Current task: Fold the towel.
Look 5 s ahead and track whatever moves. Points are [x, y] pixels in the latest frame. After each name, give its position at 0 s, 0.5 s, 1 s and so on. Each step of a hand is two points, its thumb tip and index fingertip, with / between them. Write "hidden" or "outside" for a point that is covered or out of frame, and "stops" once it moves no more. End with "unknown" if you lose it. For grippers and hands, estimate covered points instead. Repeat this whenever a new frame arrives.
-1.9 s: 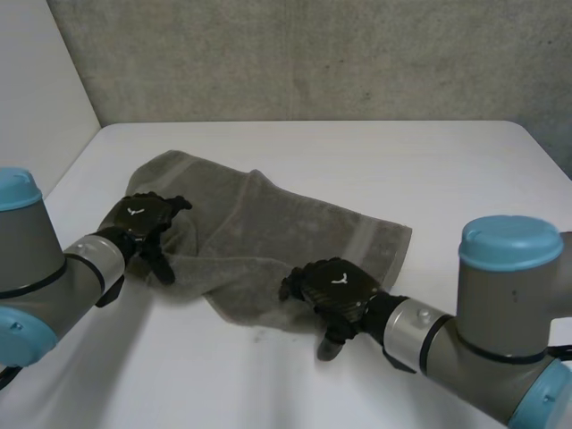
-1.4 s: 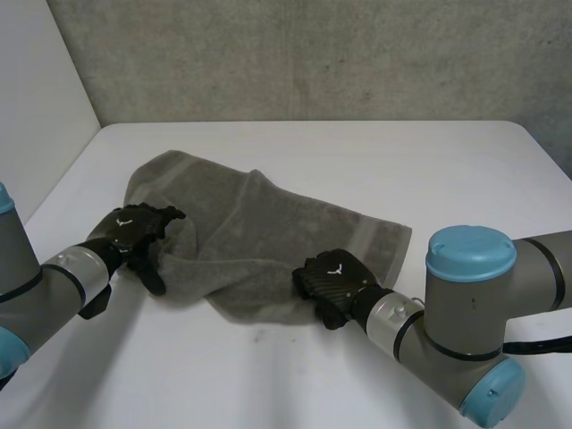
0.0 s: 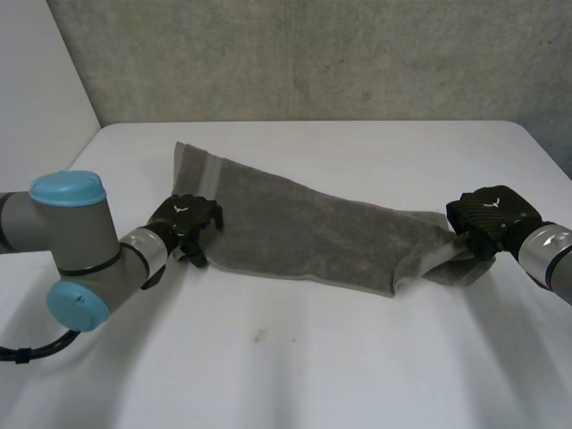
grey towel: [315, 229] [316, 227] [317, 200] [310, 181] [306, 94] [302, 185] [313, 227] [316, 222] [316, 219] [315, 218] [305, 209]
left black robot hand: [202, 265]/[220, 228] [195, 247]/[206, 229] [147, 163]/[159, 150] [145, 108]/[155, 97] outside [165, 181]/[175, 170] [181, 240]/[193, 227] [174, 179]/[184, 167] [174, 151]/[183, 141] [174, 149]/[182, 139] [159, 155]/[167, 145]
right black robot hand: [472, 248]/[458, 232] [473, 246]/[458, 231] [503, 174]/[489, 163] [490, 118]/[476, 105] outside [437, 172]/[424, 164] [447, 252]/[413, 212] [383, 287]/[349, 225] [337, 302]/[312, 230] [313, 306]/[298, 237] [379, 269]/[371, 232]

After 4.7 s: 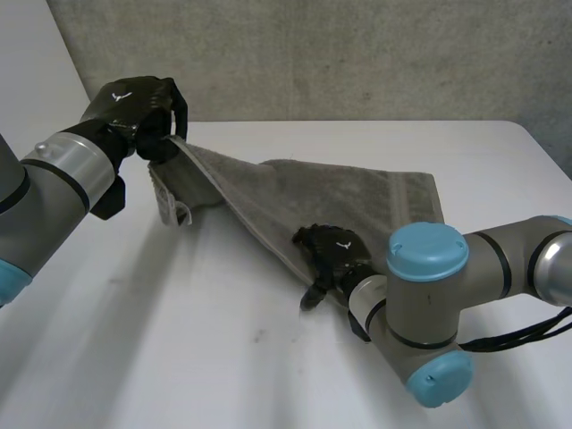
grey towel: [315, 218] [299, 204] [297, 200] [326, 264] [329, 256] [331, 249] stops
left black robot hand: [173, 148]/[181, 139] [149, 160]/[157, 149] [147, 176]/[156, 166] [132, 293]/[143, 280] [154, 259]/[165, 245] [176, 224]/[187, 210] [188, 204]/[202, 185] [188, 205]/[207, 172] [188, 205]/[212, 160] [186, 214]/[211, 159] [184, 229]/[208, 166]
right black robot hand: [306, 307]/[294, 241] [427, 244]/[422, 226] [448, 213]/[439, 196] [516, 311]/[478, 290] [486, 276]/[457, 258] [457, 242]/[436, 226] [445, 225]/[424, 205] [459, 234]/[428, 201] [472, 244]/[432, 196] [477, 257]/[437, 205] [475, 272]/[444, 225]

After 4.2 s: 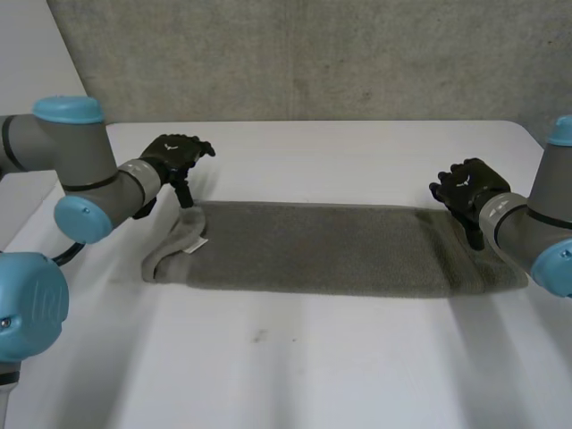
grey towel: [333, 249] [333, 249] [333, 249] [344, 249] [362, 250] [327, 254] [315, 257] [315, 256] [314, 257] [314, 257] [320, 256]
left black robot hand: [188, 206]/[214, 155] [185, 220]/[210, 162] [183, 235]/[207, 169] [182, 248]/[204, 176] [180, 256]/[204, 181] [184, 254]/[209, 176] [215, 255]/[243, 177] [264, 274]/[292, 202] [247, 275]/[265, 208] [262, 276]/[285, 208] [269, 272]/[290, 205]
right black robot hand: [477, 248]/[433, 194] [476, 263]/[440, 213] [475, 278]/[447, 232] [492, 282]/[471, 242] [462, 228]/[440, 201] [321, 214]/[296, 178] [324, 265]/[293, 206] [374, 289]/[341, 234] [394, 293]/[363, 251] [394, 291]/[365, 255] [405, 293]/[374, 258]

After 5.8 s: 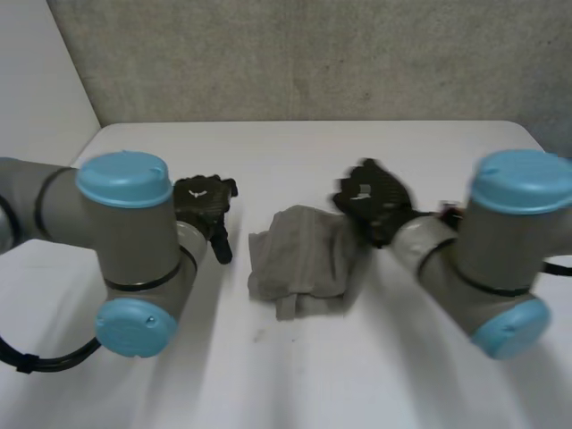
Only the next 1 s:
grey towel: [309, 259] [284, 273] [284, 273]
left black robot hand: [225, 261]/[235, 194] [202, 231]/[208, 158] [256, 253]/[270, 185]
right black robot hand: [368, 239]/[338, 204] [288, 254]/[248, 209] [339, 271]/[312, 198]

